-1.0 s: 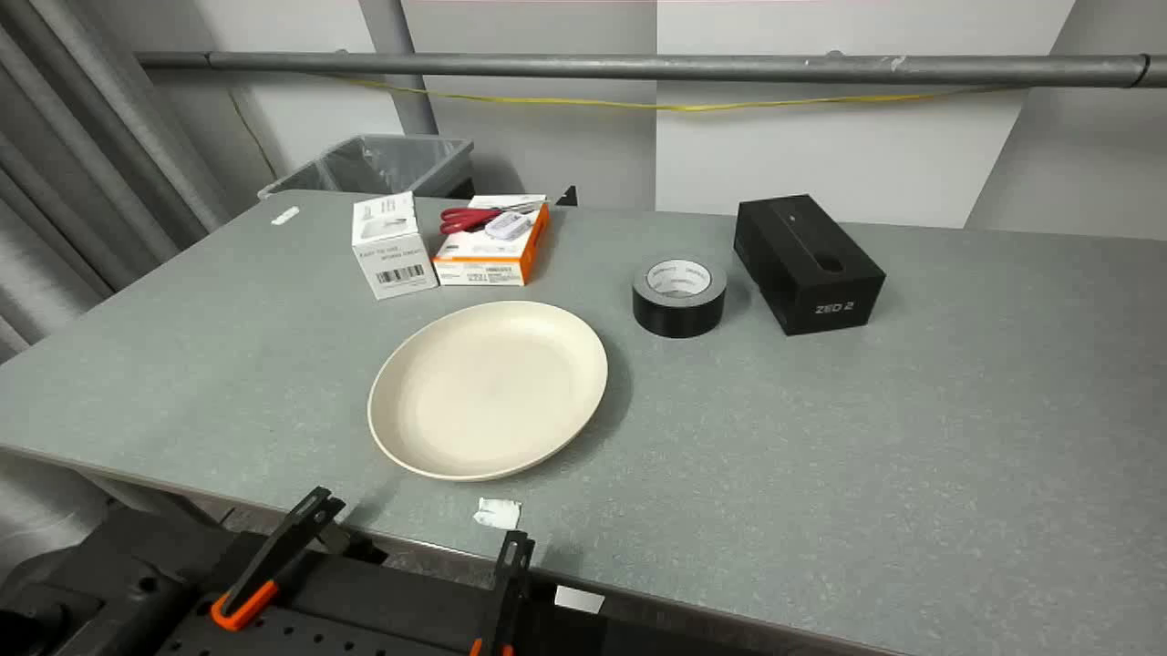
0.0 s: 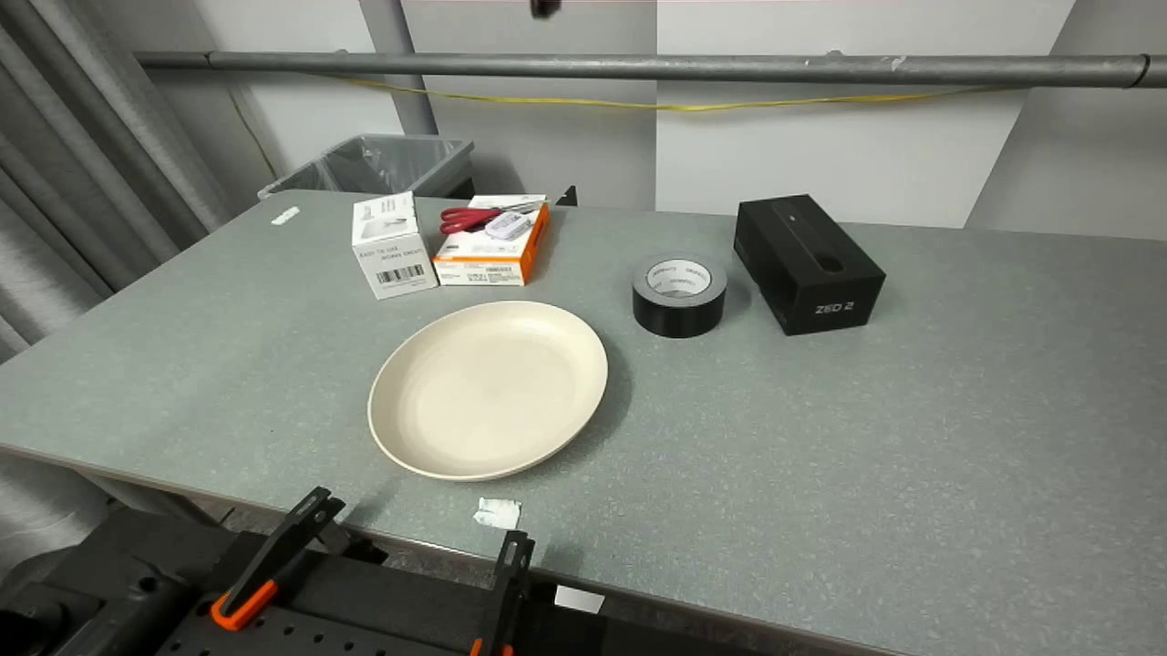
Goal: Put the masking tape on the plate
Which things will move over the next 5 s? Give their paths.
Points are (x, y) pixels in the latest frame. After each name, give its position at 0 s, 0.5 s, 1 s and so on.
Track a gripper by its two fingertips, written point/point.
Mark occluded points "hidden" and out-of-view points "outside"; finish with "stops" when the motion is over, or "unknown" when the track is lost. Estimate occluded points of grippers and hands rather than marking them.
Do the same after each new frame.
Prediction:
black tape roll: (678, 295) (678, 295) (678, 295) (678, 295) (678, 295) (679, 290) (680, 285) (675, 273) (632, 250) (560, 264) (485, 328)
black two-finger gripper: (423, 0)/(545, 15) (514, 145)/(615, 180) (522, 144)/(617, 177) (553, 199)/(627, 219) (588, 236)/(653, 254) (608, 249)/(656, 263) (626, 258)/(656, 268) (634, 258)/(651, 264) (587, 236)/(607, 244) (505, 258)/(530, 262) (425, 334)/(455, 327)

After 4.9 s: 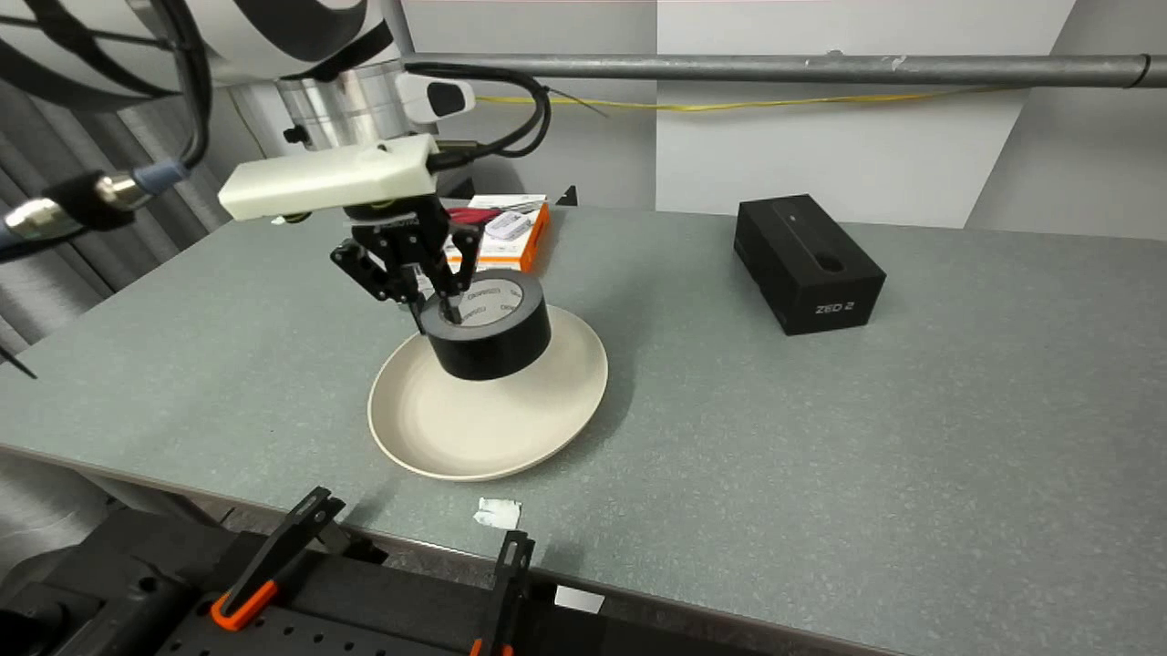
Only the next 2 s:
black tape roll: (485, 324) (487, 340) (495, 349) (503, 358) (511, 366)
black two-finger gripper: (425, 328)/(454, 323) (427, 352)/(456, 340) (425, 363)/(472, 341) (423, 372)/(490, 342) (421, 381)/(505, 343)

